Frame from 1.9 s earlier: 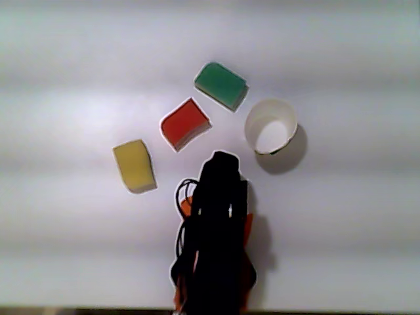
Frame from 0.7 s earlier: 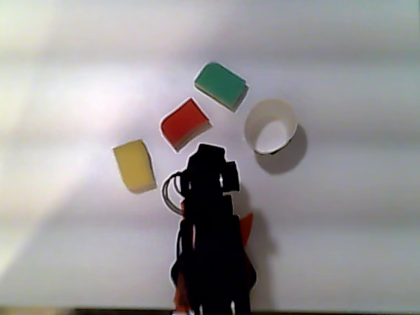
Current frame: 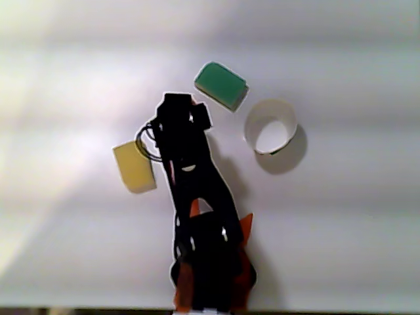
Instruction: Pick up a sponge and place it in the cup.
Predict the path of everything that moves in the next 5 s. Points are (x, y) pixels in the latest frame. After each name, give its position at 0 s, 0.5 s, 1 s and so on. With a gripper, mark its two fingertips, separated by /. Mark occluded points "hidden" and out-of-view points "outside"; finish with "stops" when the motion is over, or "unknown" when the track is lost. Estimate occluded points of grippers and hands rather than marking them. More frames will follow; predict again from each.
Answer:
red sponge: (186, 124) (186, 124) (186, 124) (186, 124) (184, 127) (177, 132) (163, 133) (156, 125) (188, 97) (219, 85) (247, 97)
yellow sponge: (135, 167) (135, 167) (135, 167) (135, 167) (135, 167) (135, 167) (135, 167) (131, 175) stops
black robot gripper: (185, 138)/(185, 143) (180, 123)/(183, 143) (173, 105)/(189, 144) (177, 106)/(194, 145) (175, 112)/(192, 149) (178, 125)/(192, 156) (174, 126)/(178, 136) (169, 116)/(173, 127) (196, 87)/(200, 99) (223, 75)/(227, 87) (249, 87)/(252, 100)

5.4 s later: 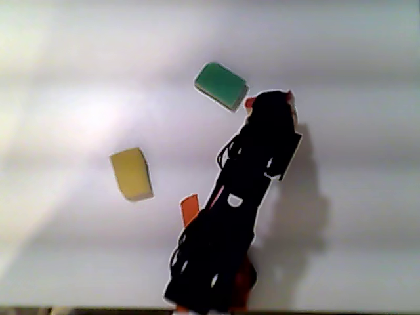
red sponge: (270, 107) hidden hidden (267, 132) stops
black robot gripper: (270, 97)/(272, 110) (277, 94)/(310, 143) (261, 102)/(275, 127) (245, 108)/(244, 114) (229, 109)/(229, 115) (213, 110)/(214, 115) (213, 142)/(214, 147) (216, 165)/(215, 170) stops

